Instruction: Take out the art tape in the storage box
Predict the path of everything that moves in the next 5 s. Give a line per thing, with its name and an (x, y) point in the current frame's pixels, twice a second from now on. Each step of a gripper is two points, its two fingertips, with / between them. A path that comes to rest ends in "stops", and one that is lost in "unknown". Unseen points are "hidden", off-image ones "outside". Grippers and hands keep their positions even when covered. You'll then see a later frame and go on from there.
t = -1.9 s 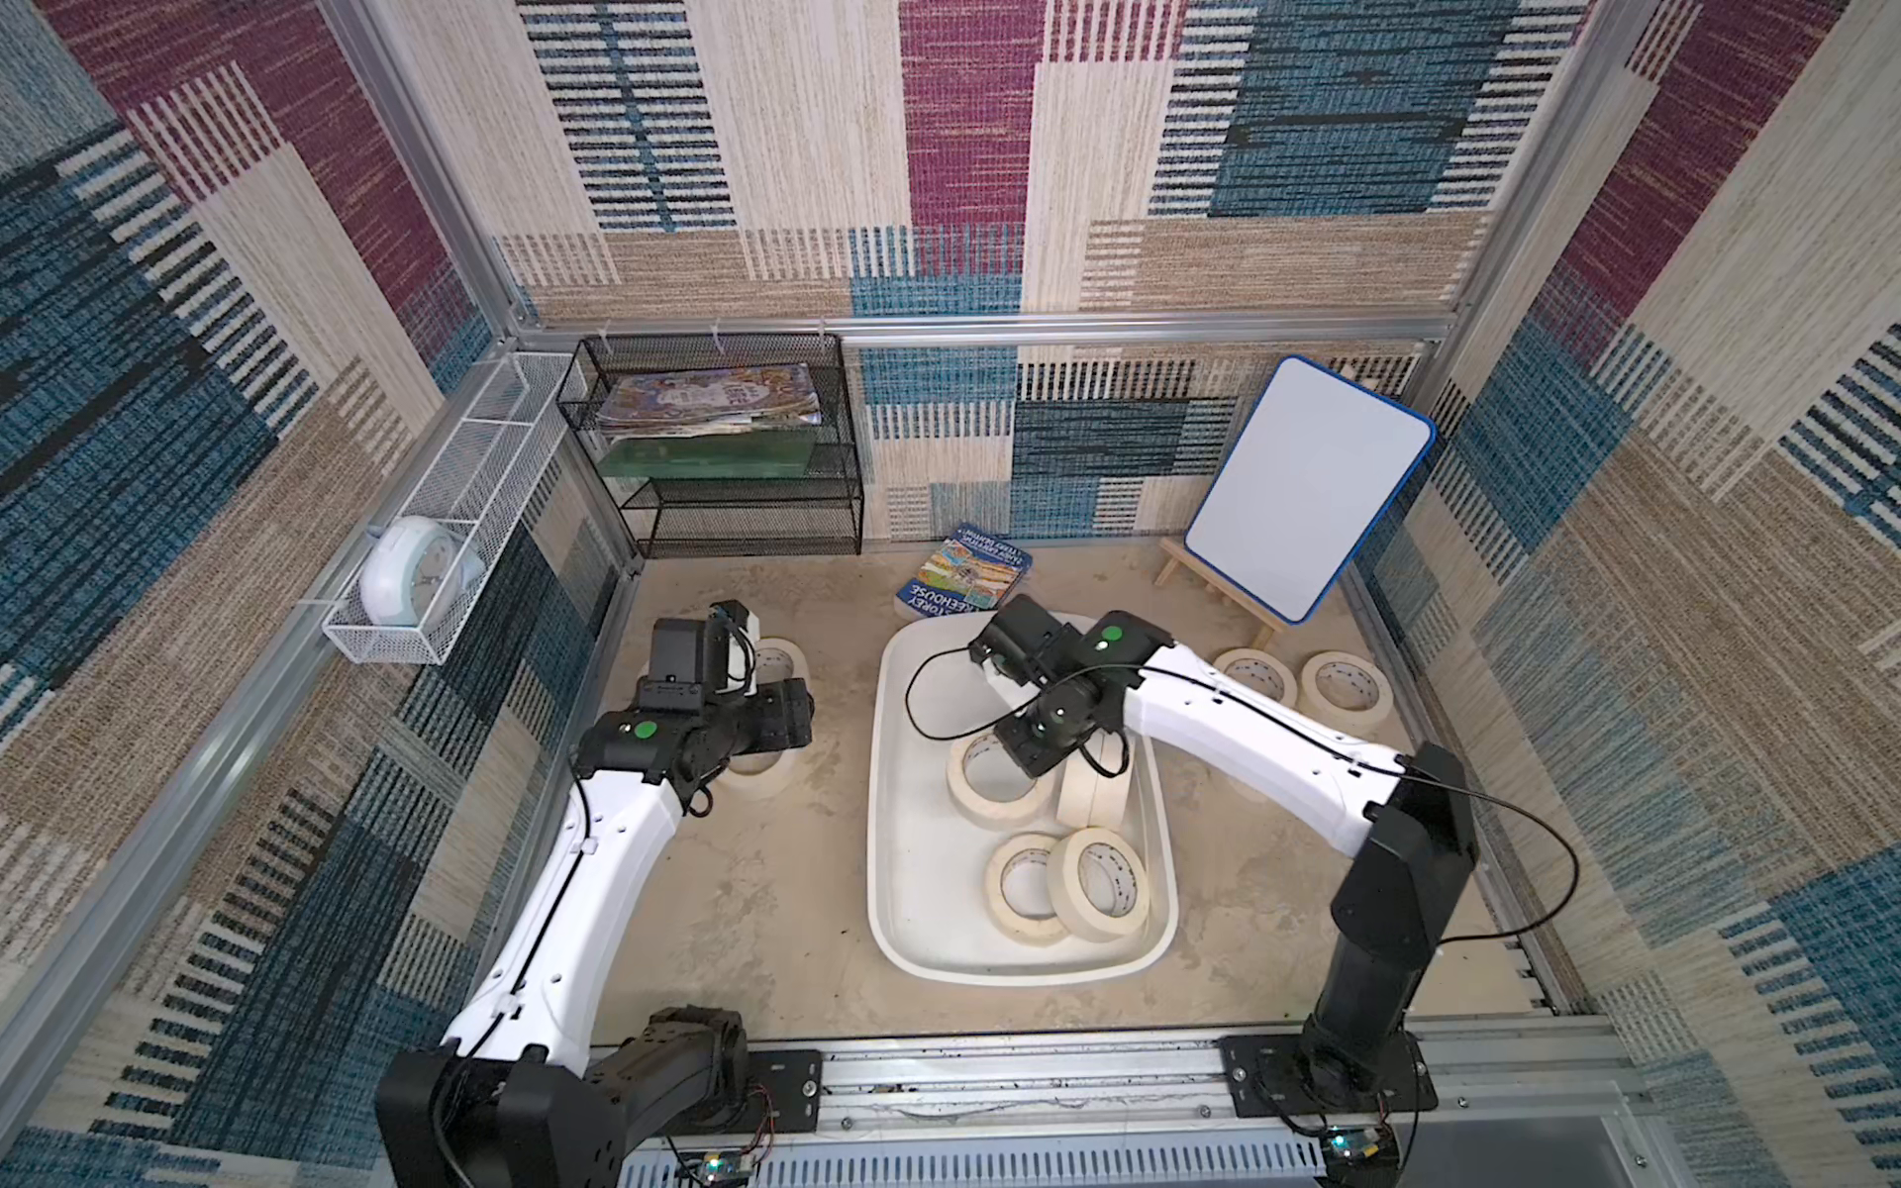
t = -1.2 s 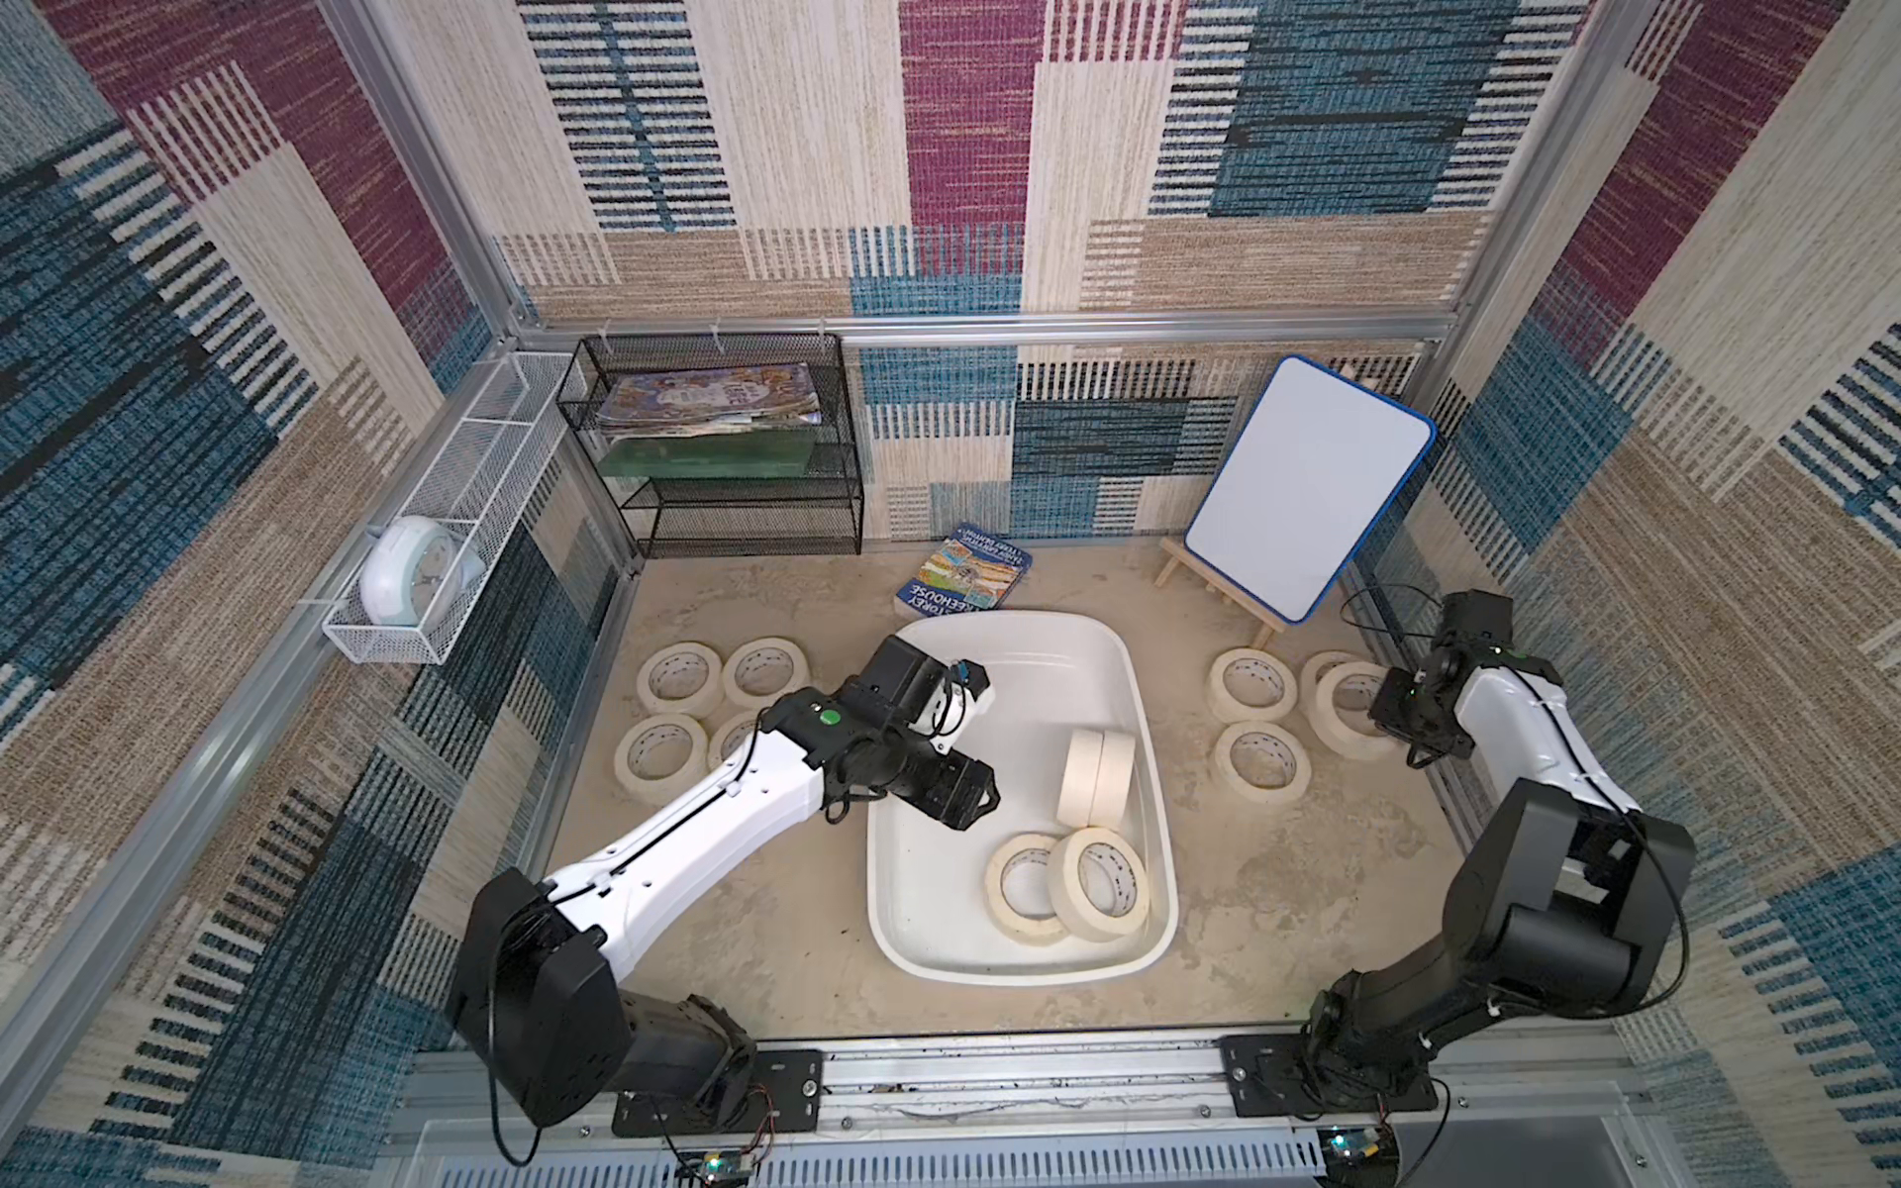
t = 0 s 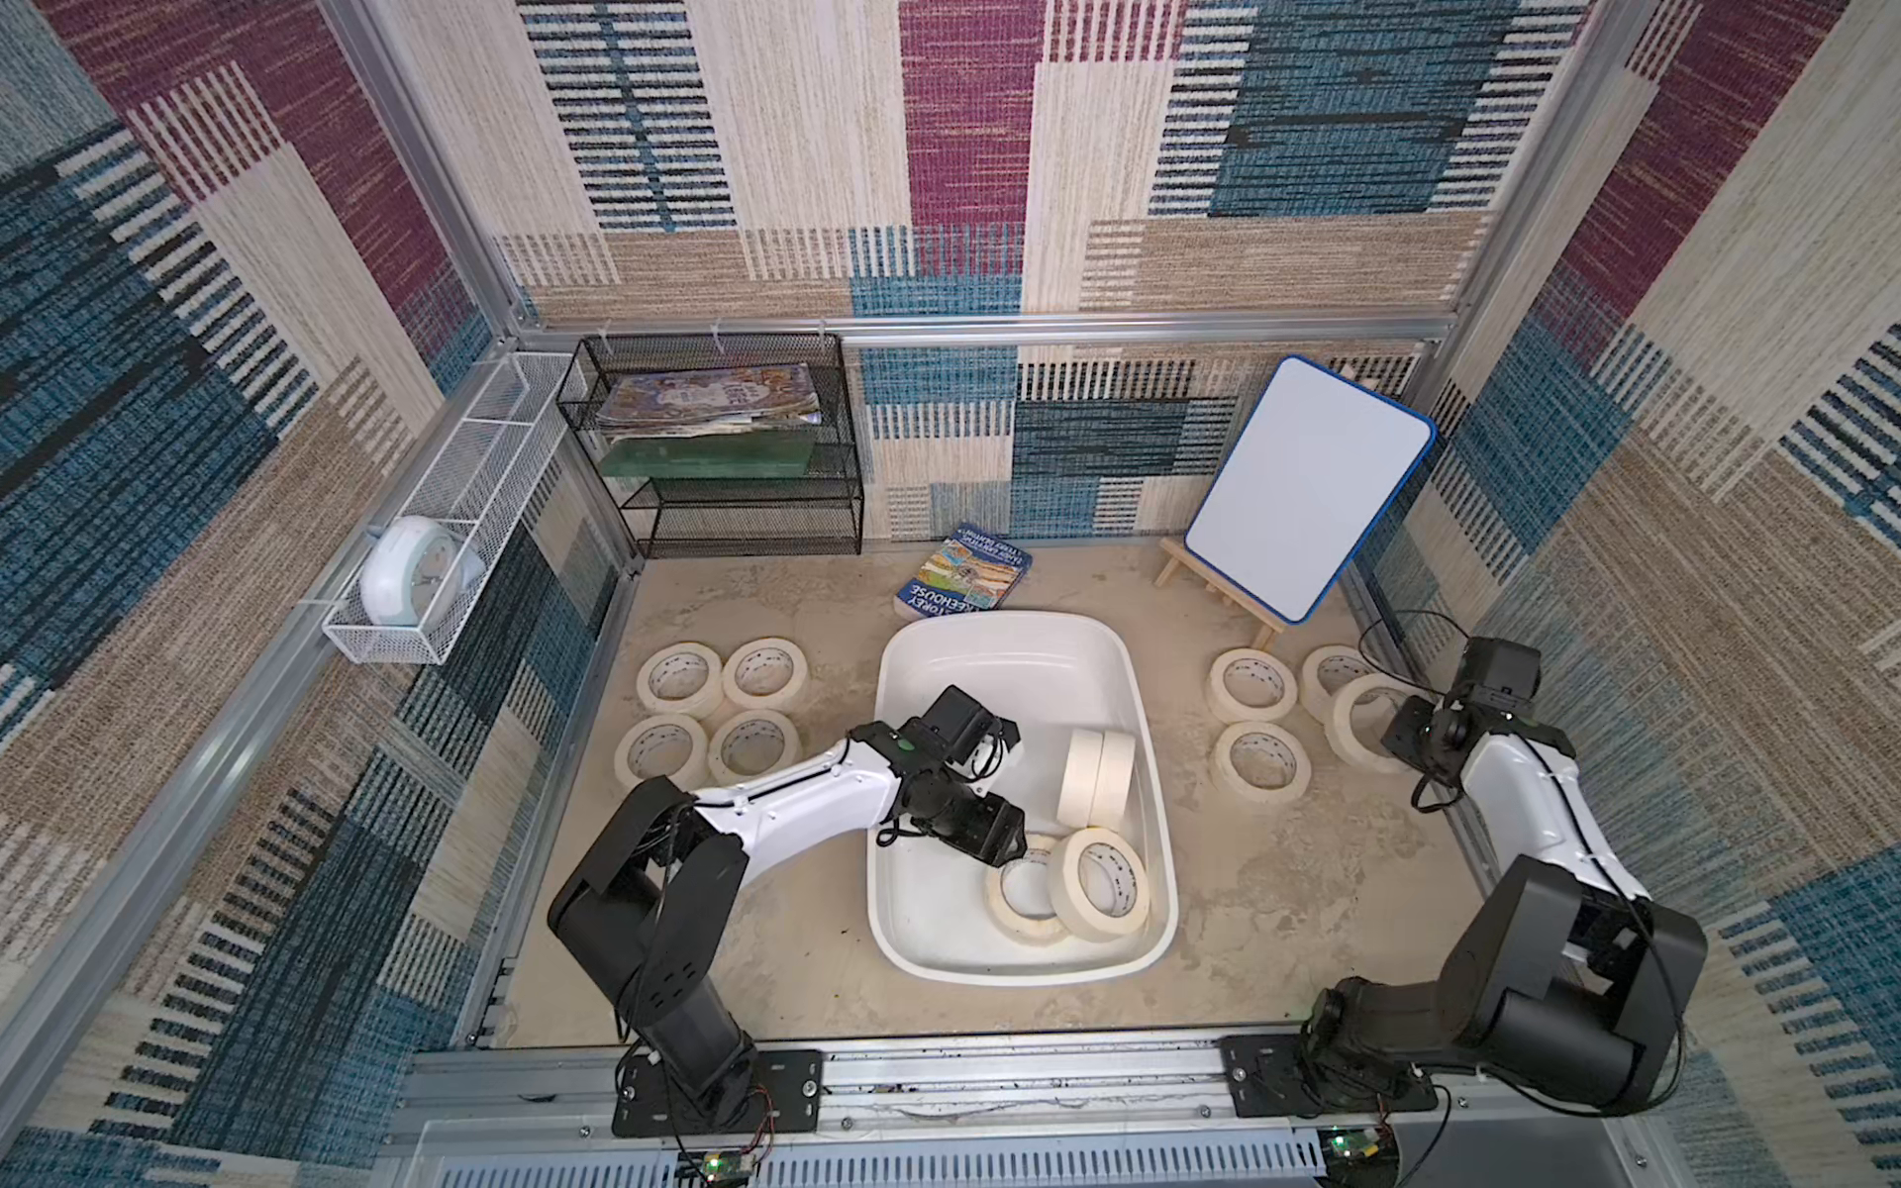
cream masking tape roll: (1378, 722) (1384, 741) (1390, 760) (1377, 761) stops
cream masking tape roll: (1031, 888) (1031, 888) (1031, 888) (1031, 888) (1031, 888) (1028, 873) (990, 816) (841, 807) (709, 819) (680, 844) (686, 864)
robot's left gripper: (977, 833)/(1023, 853) (974, 836)/(1019, 858) (983, 825)/(1028, 846) (970, 844)/(1016, 866) (982, 855)/(1027, 876) (1001, 854)/(1011, 858) (964, 798)/(979, 806) (814, 754)/(831, 755) (646, 873)/(660, 859) (636, 880)/(649, 865) (650, 911)/(666, 892)
robot's right gripper: (1409, 742)/(1425, 752) (1381, 791)/(1396, 801) (1445, 759)/(1462, 770) (1402, 785)/(1418, 795) (1384, 731)/(1433, 757) (1234, 720)/(1287, 730) (1197, 727)/(1248, 731) (1187, 713)/(1238, 715) (1171, 718)/(1219, 719) stops

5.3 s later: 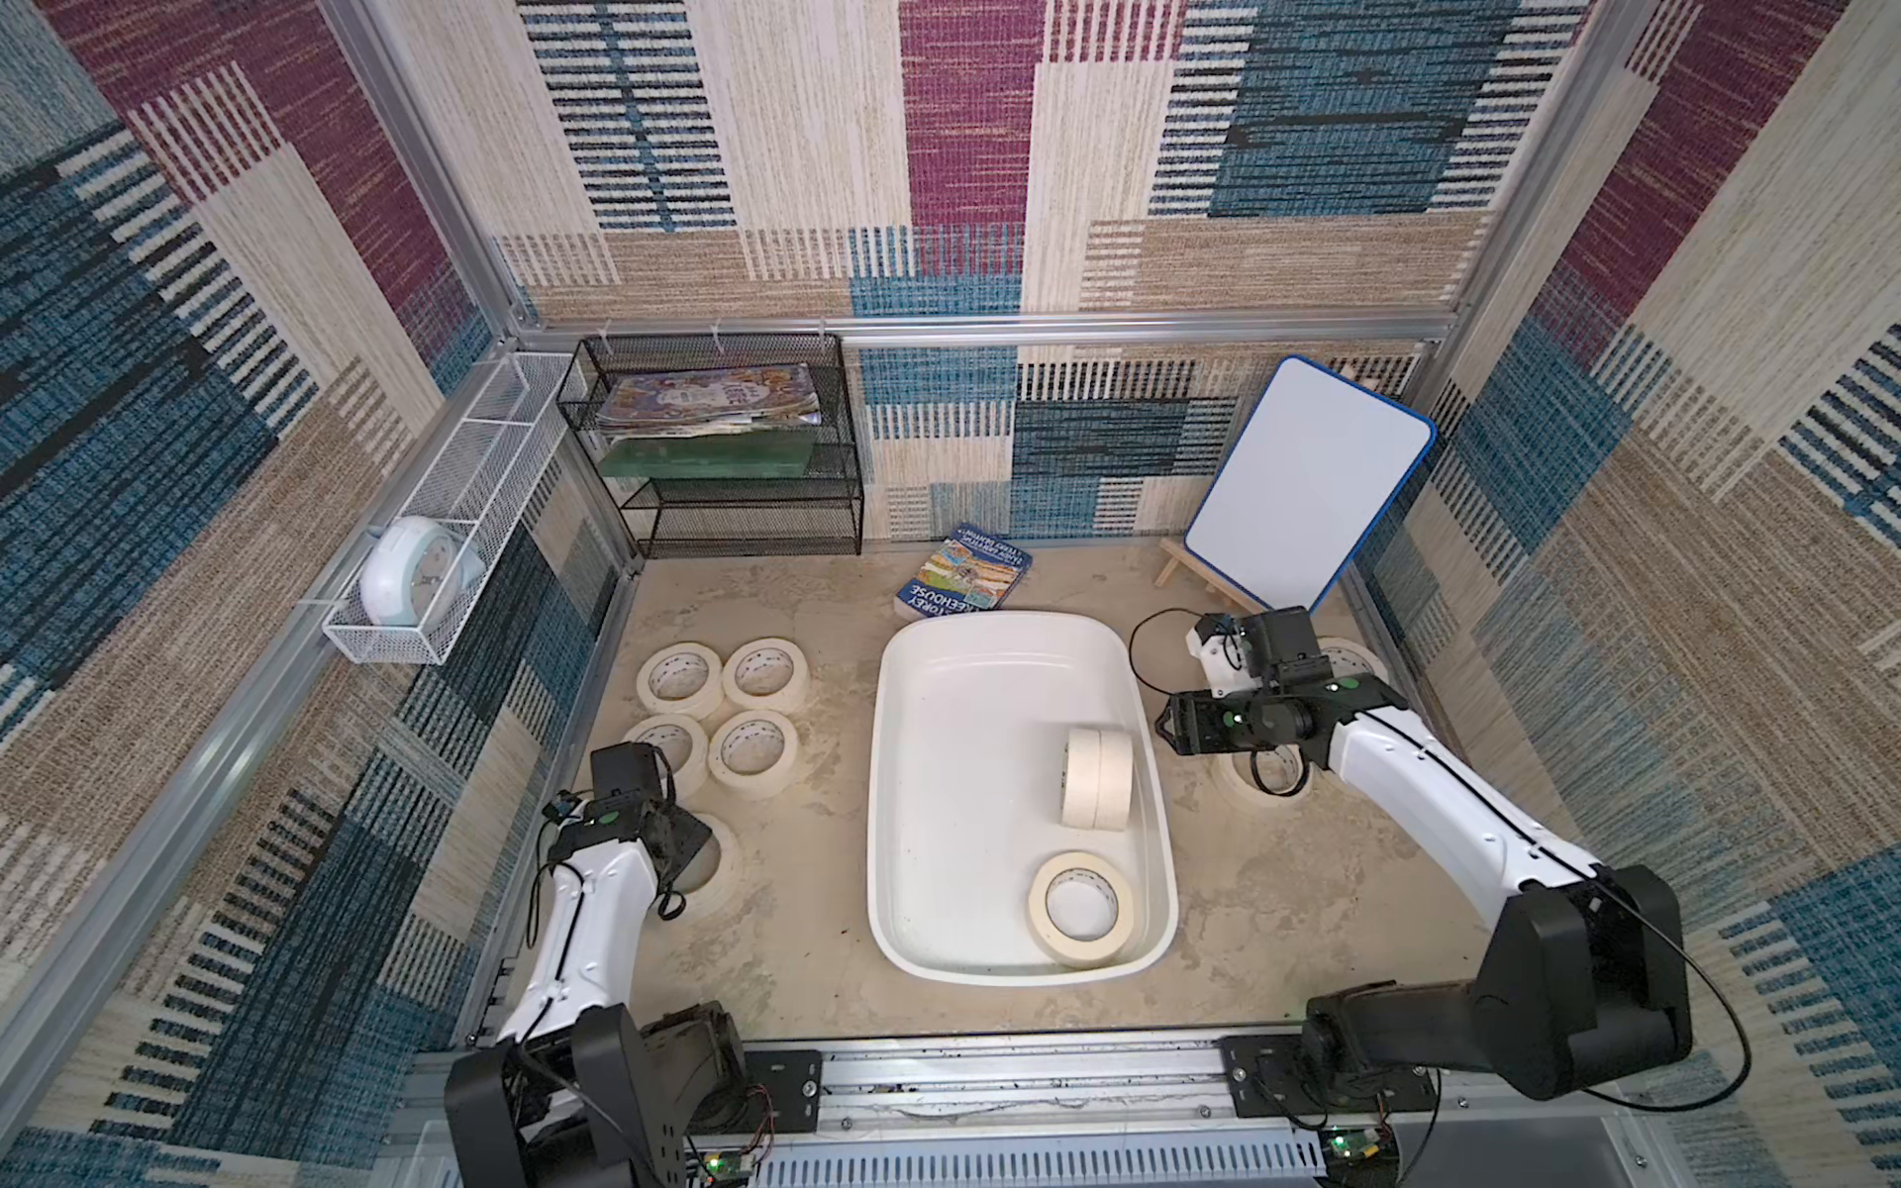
cream masking tape roll: (1081, 778) (1081, 778) (1044, 789) (1010, 799) stops
cream masking tape roll: (1114, 778) (1114, 778) (1090, 780) (1069, 781) (1069, 781) (1074, 776) (1080, 775) (1083, 773) (1090, 724) (1209, 724) (1402, 776)
robot's left gripper: (614, 916)/(673, 845) (635, 809)/(714, 758) (732, 712)/(821, 701) (821, 684)/(905, 692) (927, 752)/(999, 773) (927, 739)/(1000, 756) (917, 730)/(989, 746) (913, 731)/(987, 746) (920, 721)/(992, 737) (925, 724)/(995, 740) (940, 723)/(1006, 742)
robot's right gripper: (1156, 727)/(1203, 724) (1117, 746)/(1159, 737) (1052, 741)/(1090, 733) (1043, 731)/(1083, 720) (1076, 752)/(1116, 743) (1059, 754)/(1096, 743) (1075, 783)/(1114, 770) (1080, 781)/(1122, 765) (1102, 727)/(1113, 722) (1257, 720)/(1276, 721) (1449, 815)/(1466, 828)

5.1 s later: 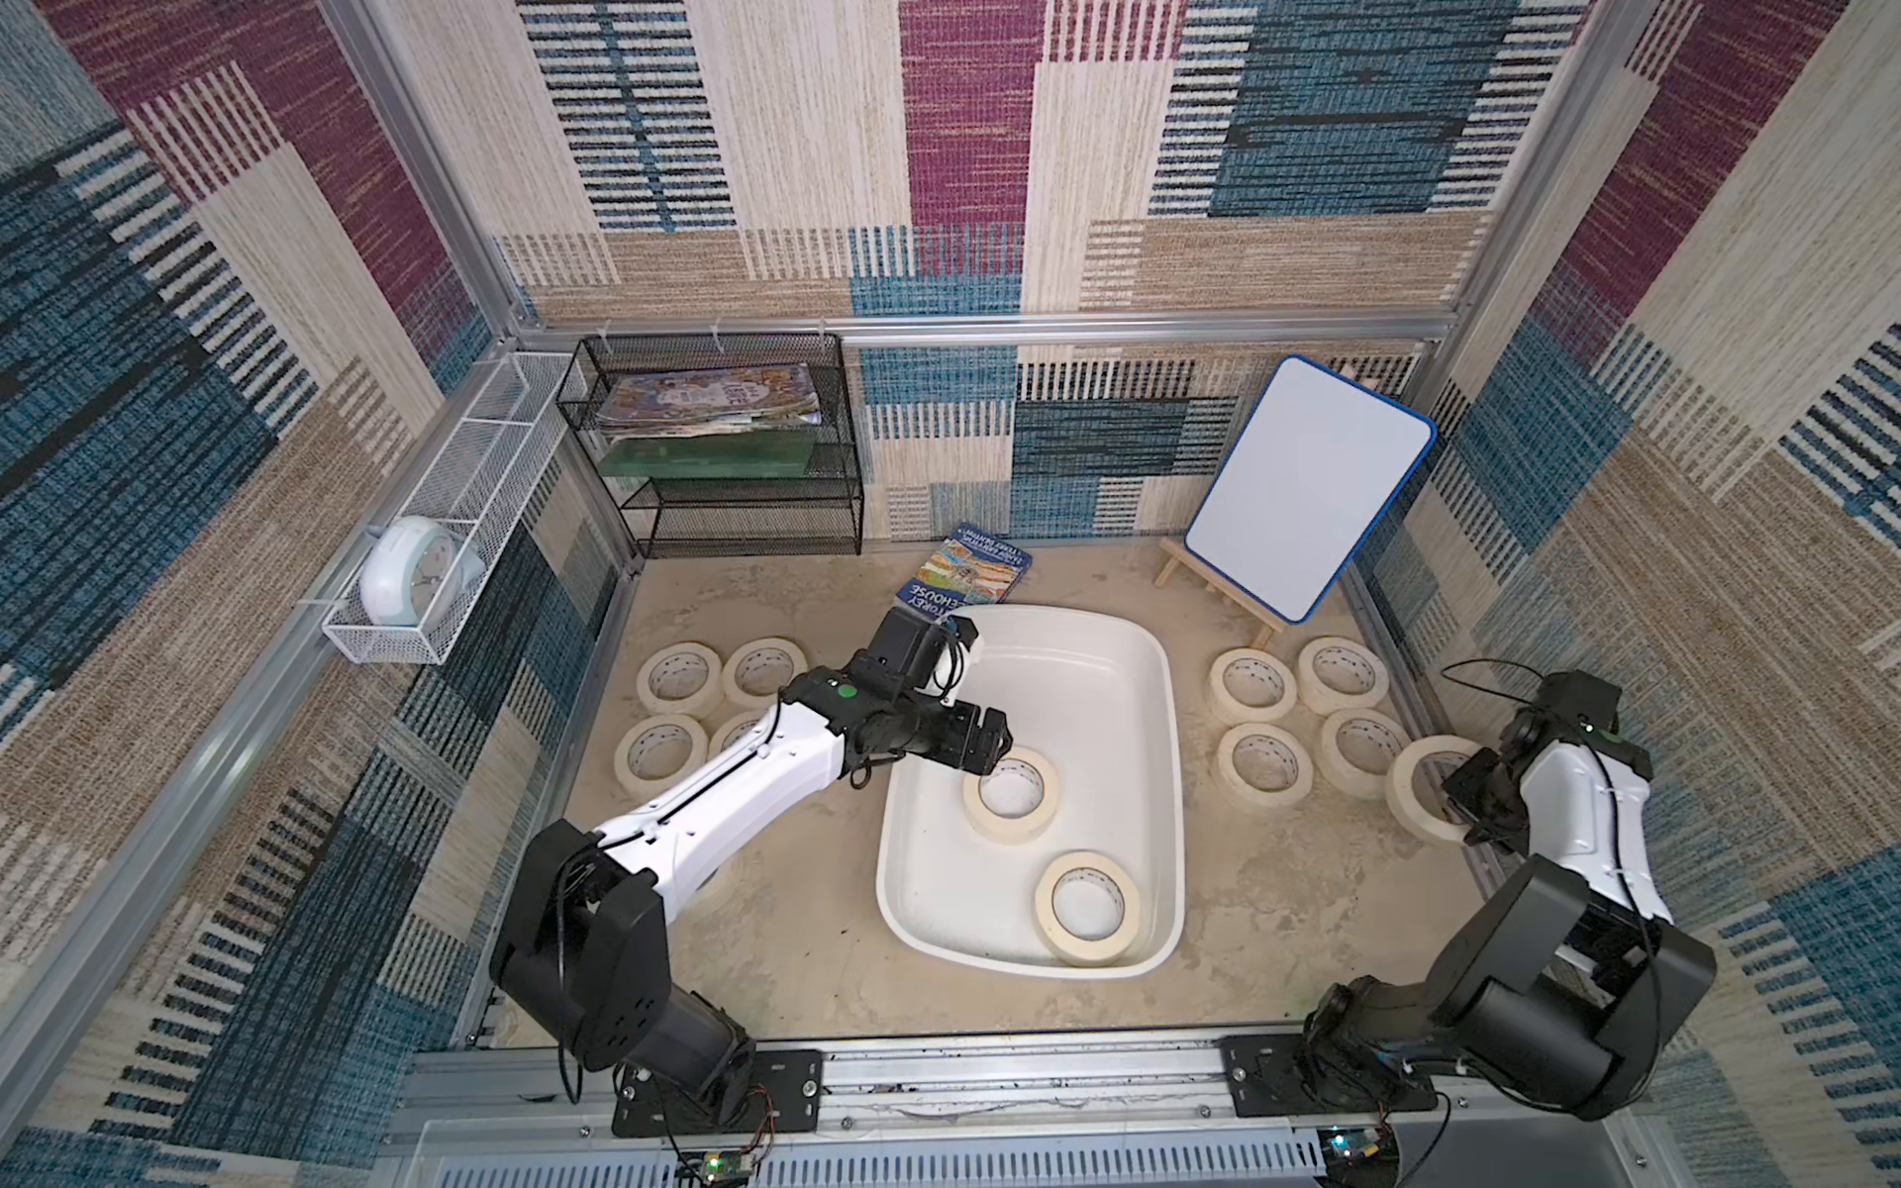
cream masking tape roll: (1013, 793) (1013, 793) (1013, 793) (1013, 793) (1013, 793) (1013, 793) (1013, 793) (1010, 777) (1008, 761) (930, 770) (802, 796)
cream masking tape roll: (1441, 787) (1420, 820) (1420, 824) (1420, 828) (1426, 840) (1433, 853) (1441, 867) stops
robot's left gripper: (943, 725)/(1008, 744) (948, 723)/(1011, 742) (947, 722)/(1010, 742) (945, 731)/(1008, 750) (943, 729)/(1008, 747) (942, 728)/(1007, 745) (941, 756)/(998, 772) (960, 770)/(1007, 785) (973, 769)/(987, 774) (903, 678)/(921, 682) (760, 812)/(778, 806)
robot's right gripper: (1472, 820)/(1489, 835) (1441, 855)/(1457, 870) (1427, 858)/(1454, 886) (1419, 784)/(1481, 833) (1390, 721)/(1447, 755) (1382, 758)/(1444, 796) (1237, 727)/(1300, 744) (1194, 724)/(1256, 734) (1191, 724)/(1253, 734) (1185, 721)/(1246, 729) (1160, 714)/(1217, 717)

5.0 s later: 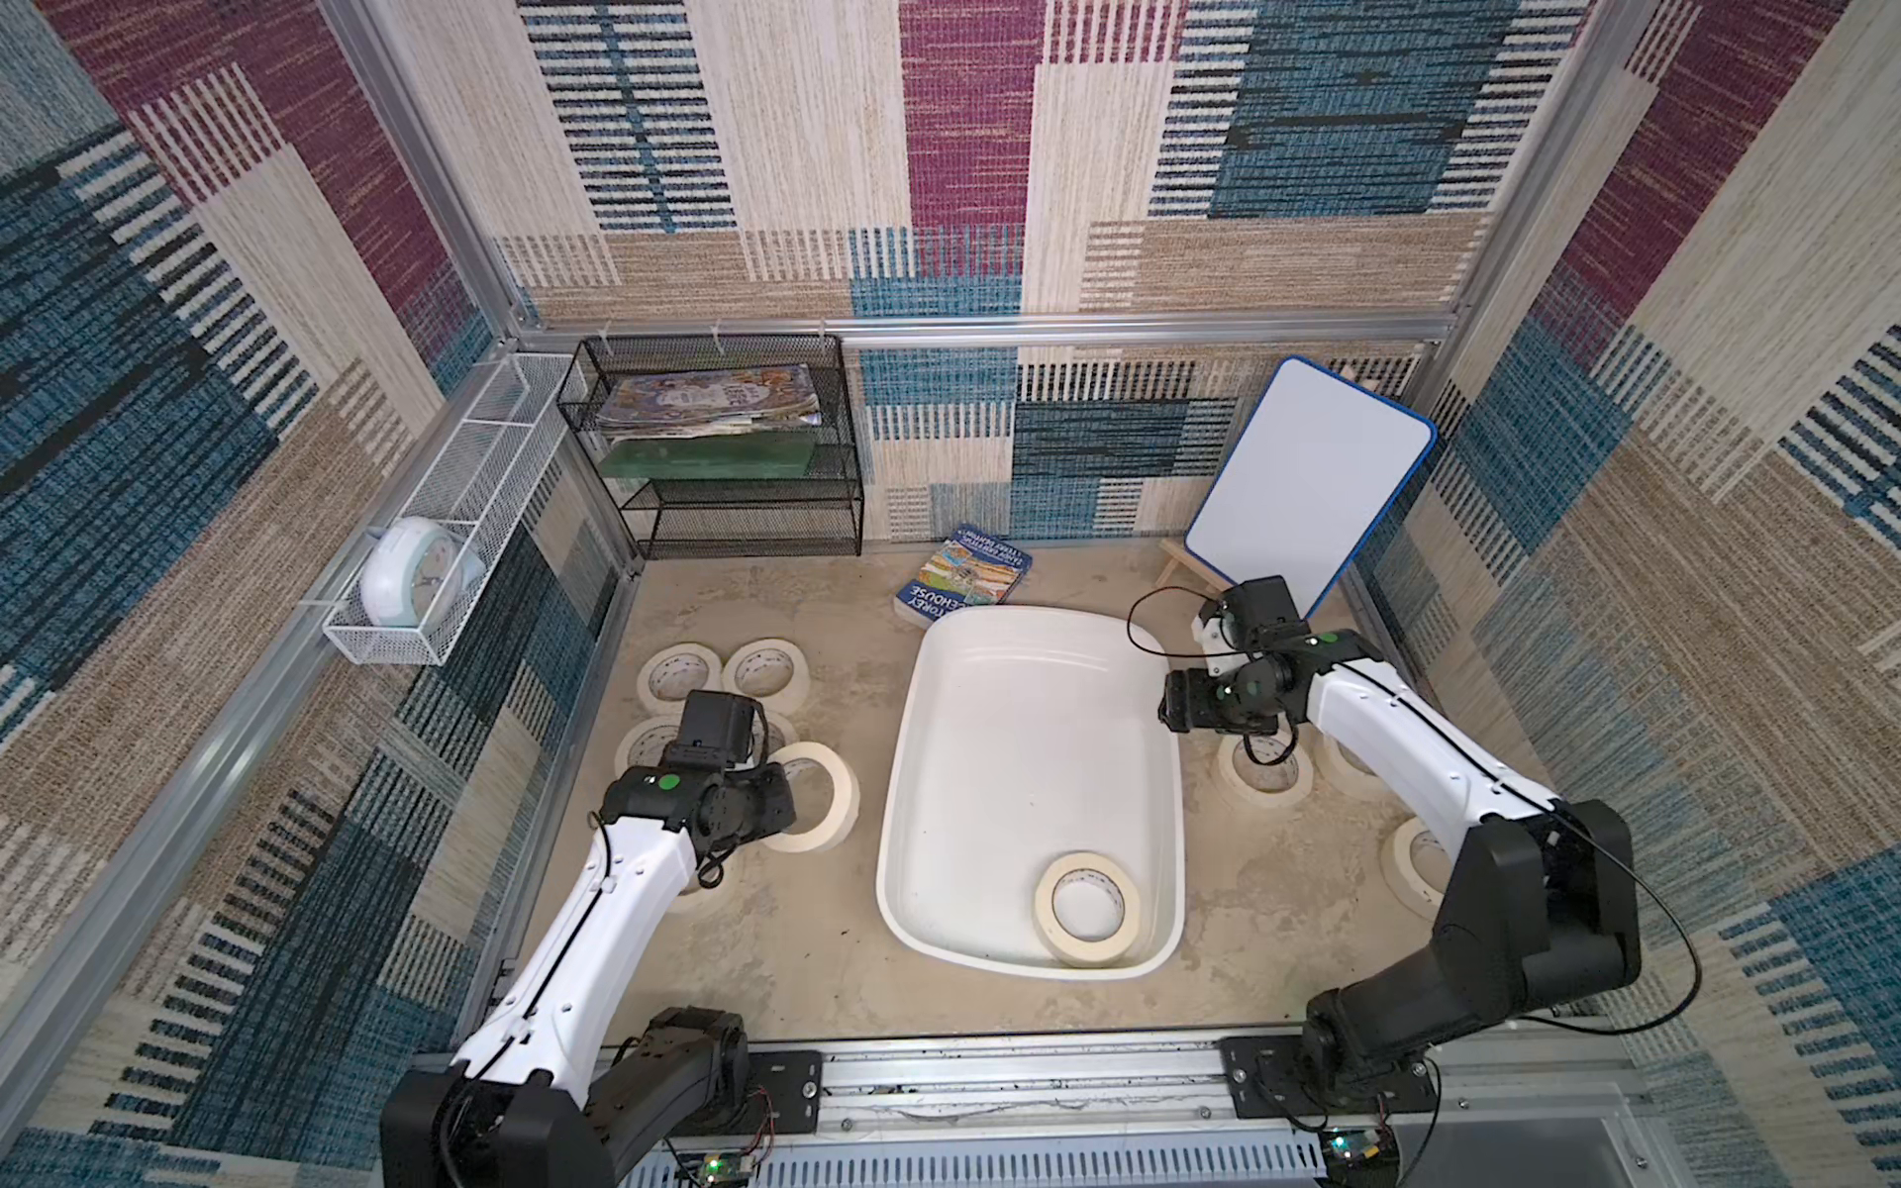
cream masking tape roll: (686, 864) hidden hidden hidden (639, 864) stops
cream masking tape roll: (1087, 906) (1087, 906) (1087, 906) (1087, 906) (1087, 906) (1082, 903) (1071, 877) (1141, 820) (1273, 811) (1308, 878) (1312, 873)
cream masking tape roll: (802, 796) (808, 841) (772, 852) stops
robot's left gripper: (760, 812)/(778, 806) (762, 856)/(780, 851) (729, 887)/(745, 876) (704, 887)/(734, 865) (685, 874)/(749, 828) (679, 803)/(757, 762) (674, 812)/(753, 772) (674, 810)/(754, 771) (715, 764)/(794, 736) (740, 724)/(820, 708) (739, 725)/(820, 713)
robot's right gripper: (1160, 714)/(1217, 717) (1147, 717)/(1202, 715) (1107, 771)/(1162, 755) (1052, 905)/(1101, 875) (1016, 934)/(1060, 909) (1018, 926)/(1047, 912) (1018, 898)/(1032, 892) (1054, 805)/(1070, 800) (1255, 829)/(1273, 834) (1257, 860)/(1274, 868) (1245, 842)/(1285, 862)

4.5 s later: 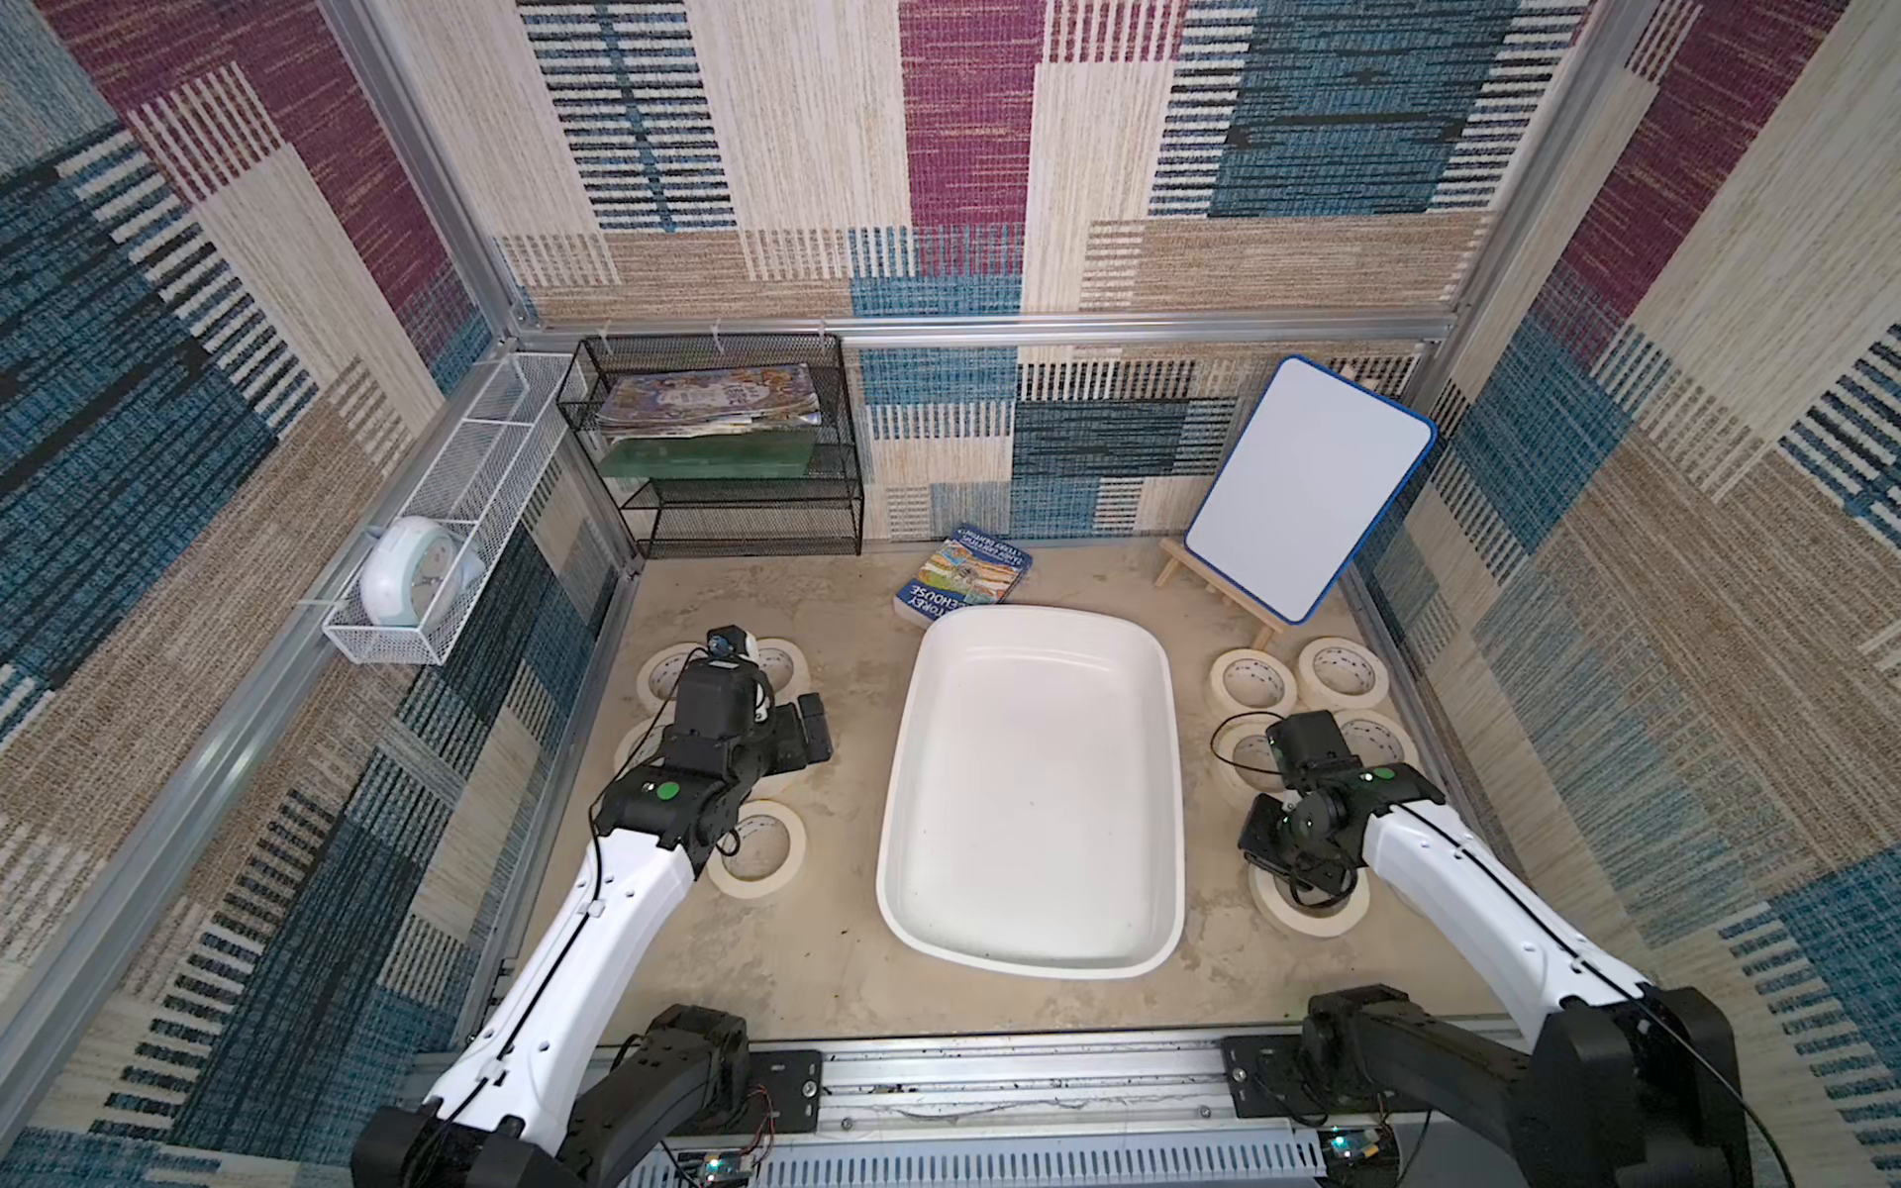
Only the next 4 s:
robot's right gripper: (1257, 858)/(1274, 867) (1244, 839)/(1285, 859) (1211, 772)/(1286, 802) (1225, 648)/(1302, 661) (1233, 658)/(1310, 663) (1239, 645)/(1318, 645) (1231, 688)/(1307, 688) stops

